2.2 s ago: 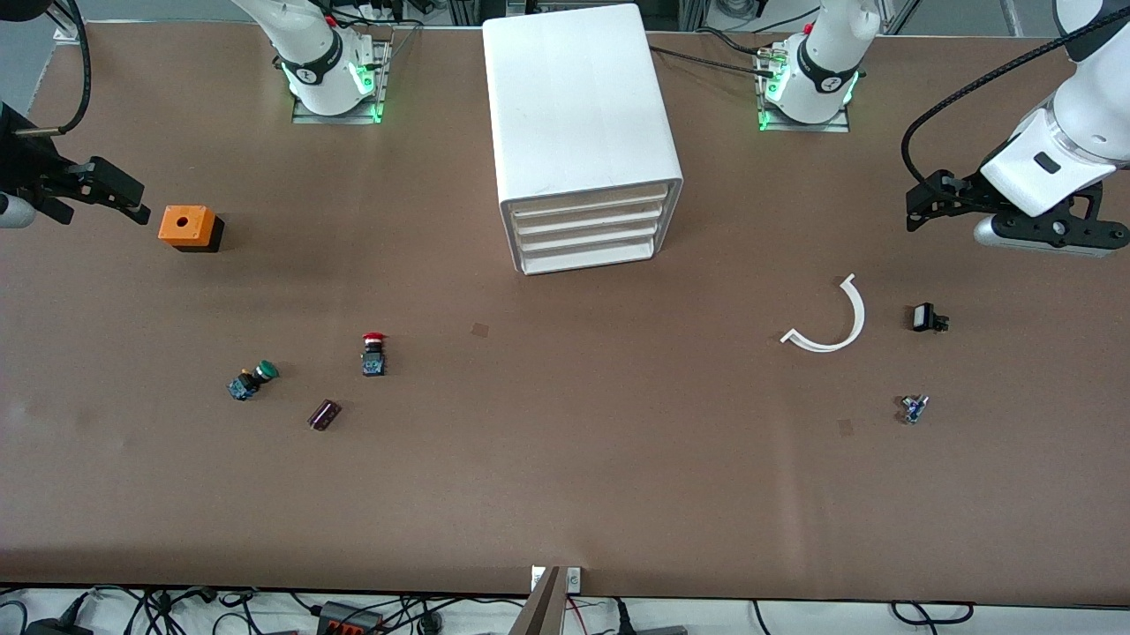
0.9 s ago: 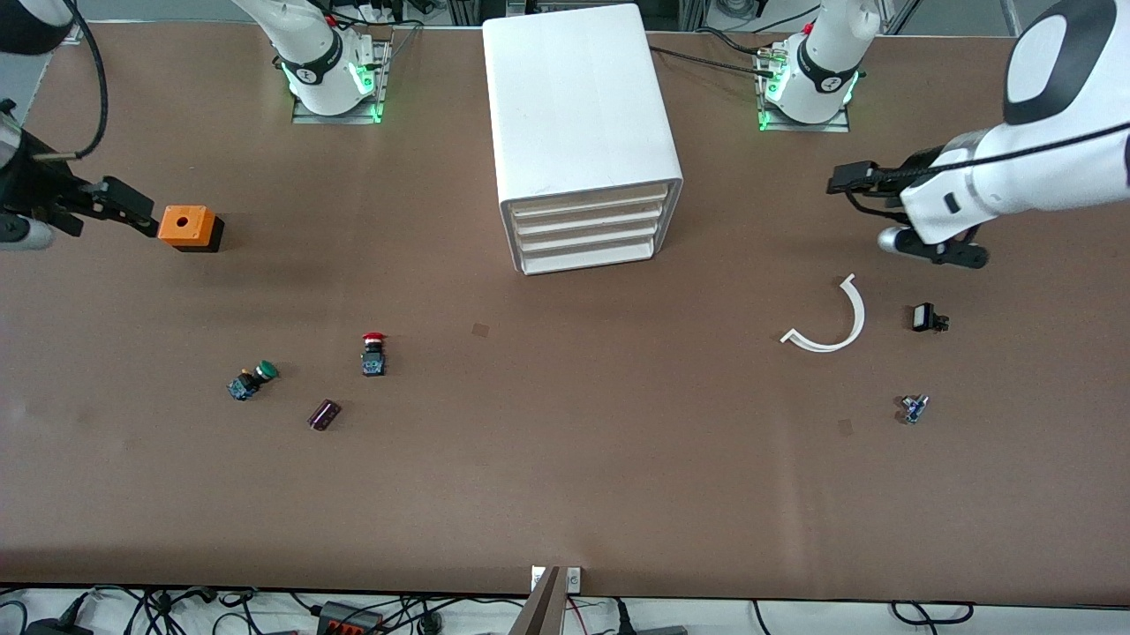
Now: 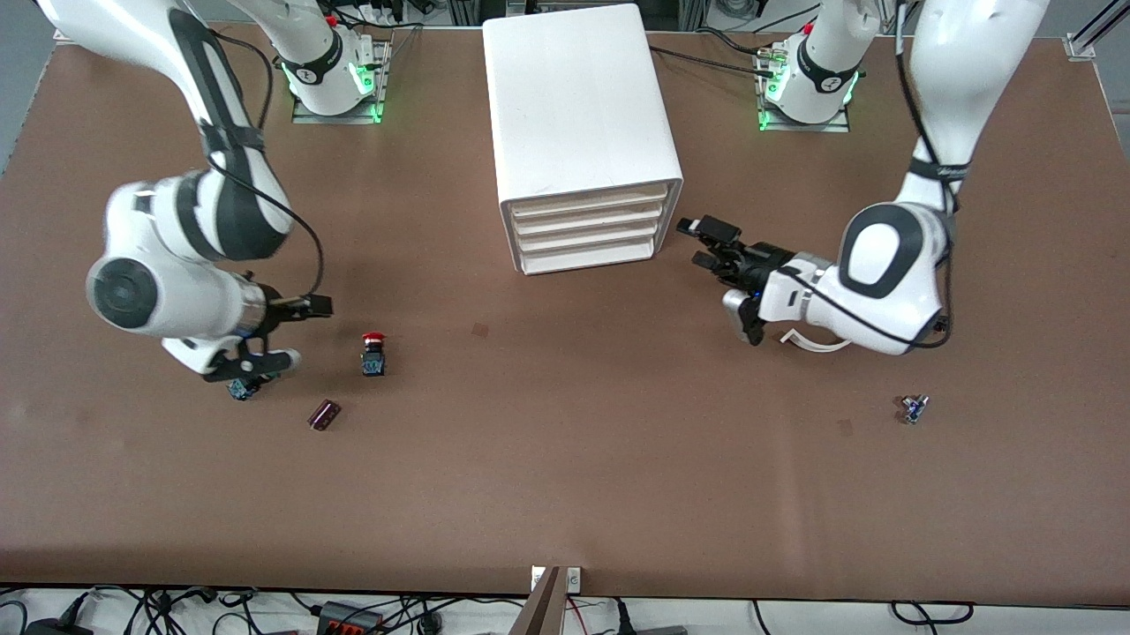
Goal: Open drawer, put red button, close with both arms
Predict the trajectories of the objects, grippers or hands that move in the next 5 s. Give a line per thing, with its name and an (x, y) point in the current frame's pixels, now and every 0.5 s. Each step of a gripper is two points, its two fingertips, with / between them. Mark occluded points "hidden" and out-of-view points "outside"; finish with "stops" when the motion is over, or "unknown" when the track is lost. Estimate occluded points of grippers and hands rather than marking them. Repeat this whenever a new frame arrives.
red push button: (373, 355) (373, 355) (373, 355) (370, 356) (367, 367) (369, 381) hidden hidden hidden hidden hidden
white cabinet drawer: (579, 129) (579, 129) (579, 129) (579, 129) (581, 146) (586, 181) (588, 198) stops
robot's left gripper: (679, 224)/(693, 255) (629, 220)/(630, 248) (619, 214)/(619, 231) (616, 220)/(616, 224) (617, 222)/(617, 227) (623, 260)/(623, 265) (628, 280)/(628, 288) (670, 289)/(680, 314) (737, 290)/(774, 309) (805, 321)/(865, 337) (809, 332)/(871, 342)
robot's right gripper: (271, 320)/(323, 312) (331, 352)/(377, 341) (334, 358)/(380, 350) (346, 360)/(378, 356) (350, 379)/(371, 376) (386, 383)/(410, 377) (470, 342)/(494, 333) (548, 288)/(572, 279) (562, 274)/(585, 267) (571, 268)/(592, 260) (568, 266)/(599, 256)

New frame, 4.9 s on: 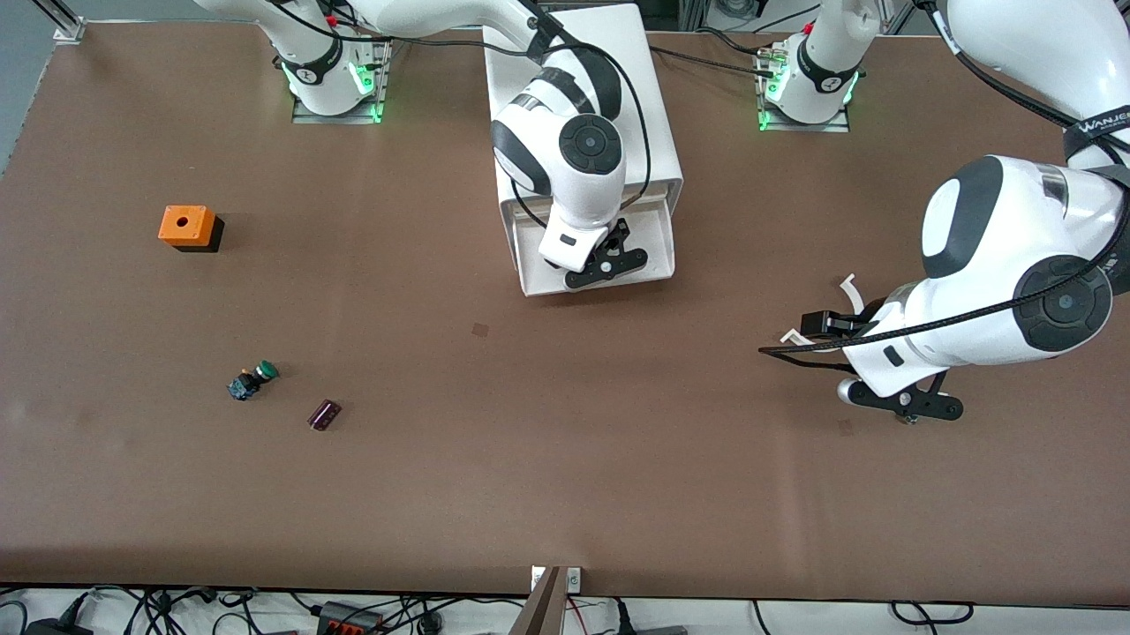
red push button: hidden hidden (584, 258) (584, 258) (584, 254) (581, 236) (579, 219) (578, 214) stops
white cabinet drawer: (588, 198) (588, 198) (588, 198) (588, 198) (587, 194) (584, 173) (582, 150) (580, 139) (579, 129) stops
robot's left gripper: (809, 331)/(871, 341) (807, 340)/(870, 346) (734, 365)/(792, 363) (617, 339)/(671, 336) (586, 308)/(636, 307) (577, 269)/(625, 270) (572, 245)/(620, 245) (573, 239)/(621, 239) (624, 293)/(677, 289) (758, 315)/(822, 314) (882, 265)/(955, 276)
robot's right gripper: (569, 266)/(595, 258) (538, 281)/(593, 270) (358, 344)/(422, 348) (241, 344)/(307, 350) (130, 322)/(194, 336) (34, 285)/(104, 289) (39, 262)/(112, 265) (52, 241)/(122, 243) stops

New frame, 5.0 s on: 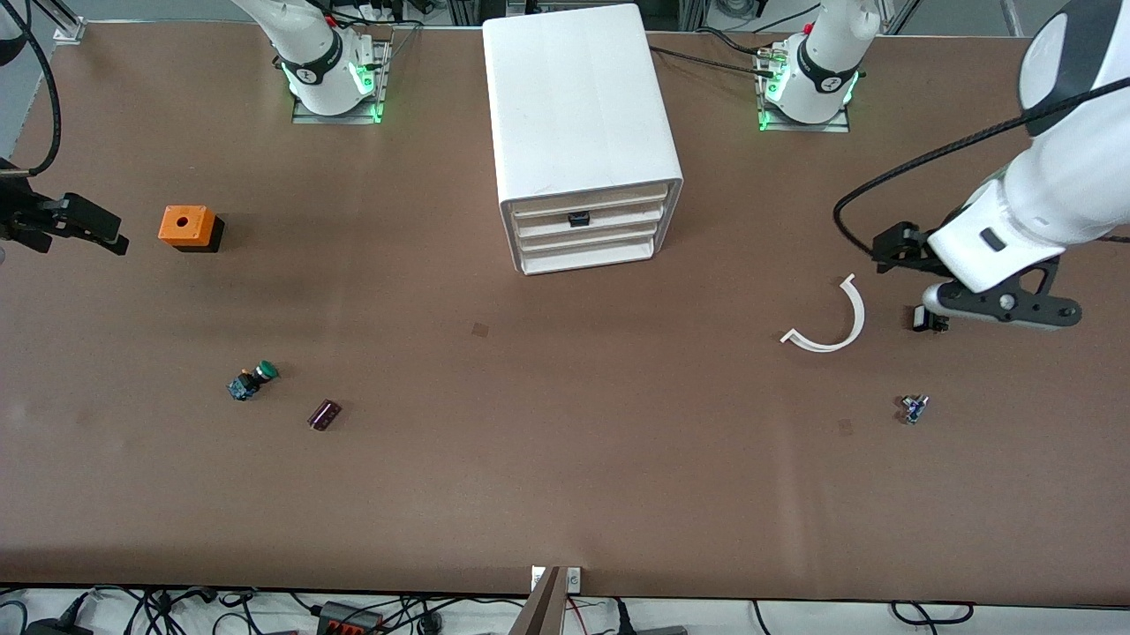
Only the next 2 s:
robot's left gripper: (881, 266)/(954, 277) (901, 263)/(967, 275) (919, 245)/(991, 257) stops
robot's right gripper: (51, 246)/(122, 249) (55, 241)/(125, 243) (56, 237)/(127, 239) (59, 237)/(129, 239) (75, 224)/(143, 226)

